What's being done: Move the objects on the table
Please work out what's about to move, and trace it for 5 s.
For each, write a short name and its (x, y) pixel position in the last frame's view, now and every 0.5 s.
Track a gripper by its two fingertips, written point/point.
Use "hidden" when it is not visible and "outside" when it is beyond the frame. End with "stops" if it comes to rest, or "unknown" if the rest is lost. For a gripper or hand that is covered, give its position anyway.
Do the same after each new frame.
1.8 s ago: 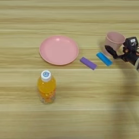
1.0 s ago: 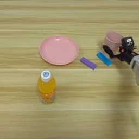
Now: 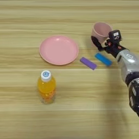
pink cup: (101, 34) (77, 24) (66, 37) (64, 49) (62, 62) (60, 70) (58, 72) stops
black robot gripper: (91, 36)/(108, 31) (67, 29)/(81, 22) (58, 46)/(70, 32) (57, 59)/(67, 42) (57, 71)/(64, 52) (56, 82)/(62, 60) (56, 86)/(62, 63) (64, 82)/(68, 60) (76, 74)/(80, 56) (78, 63)/(85, 48) (71, 51)/(82, 41)

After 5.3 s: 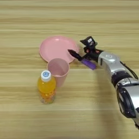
pink plate: (59, 50) (59, 50) (60, 50) (69, 49) (78, 48) (87, 47) (94, 47) stops
blue block: hidden hidden hidden hidden hidden (110, 62) (115, 64) stops
purple block: (88, 63) (88, 63) (88, 63) (91, 65) (94, 67) (96, 69) stops
black robot gripper: (68, 50)/(80, 41) (68, 45)/(84, 39) (72, 51)/(86, 45) (82, 50)/(98, 45) (93, 48)/(109, 44) (103, 47)/(120, 44) (112, 47)/(130, 45) (110, 34)/(129, 30) (110, 39)/(129, 33) (108, 56)/(127, 49) (110, 60)/(131, 56)

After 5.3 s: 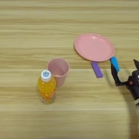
blue block: (115, 64) (115, 64) (115, 64) (115, 64) (117, 63) (120, 63) (124, 53) (128, 41) (108, 37) (96, 42) (91, 48)
black robot gripper: (111, 63)/(134, 59) (110, 64)/(131, 61) (108, 64)/(129, 63) (109, 65)/(127, 65) (113, 65)/(123, 65) (117, 65)/(125, 65) (121, 55)/(130, 54) (126, 43)/(134, 42) (106, 39)/(113, 37) (94, 44)/(101, 42) (89, 49)/(95, 46)

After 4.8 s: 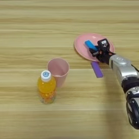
blue block: (91, 46) (90, 50) stops
purple block: (97, 70) (97, 70) (97, 70) (97, 70) (97, 70) (97, 70) (97, 70) (97, 70) (97, 70) (96, 69) (96, 61)
black robot gripper: (89, 48)/(96, 46) (88, 48)/(94, 45) (86, 41)/(97, 36) (89, 40)/(105, 31) (92, 62)/(107, 52) (90, 75)/(104, 65) (88, 79)/(101, 70) (88, 76)/(102, 69) (90, 73)/(101, 68) (92, 73)/(99, 69) (93, 64)/(100, 60)

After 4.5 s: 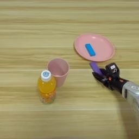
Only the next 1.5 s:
purple block: (96, 69) (96, 61) (96, 53) (96, 48)
black robot gripper: (92, 73)/(99, 69) (93, 64)/(100, 60) (94, 55)/(100, 52) (94, 50)/(101, 47)

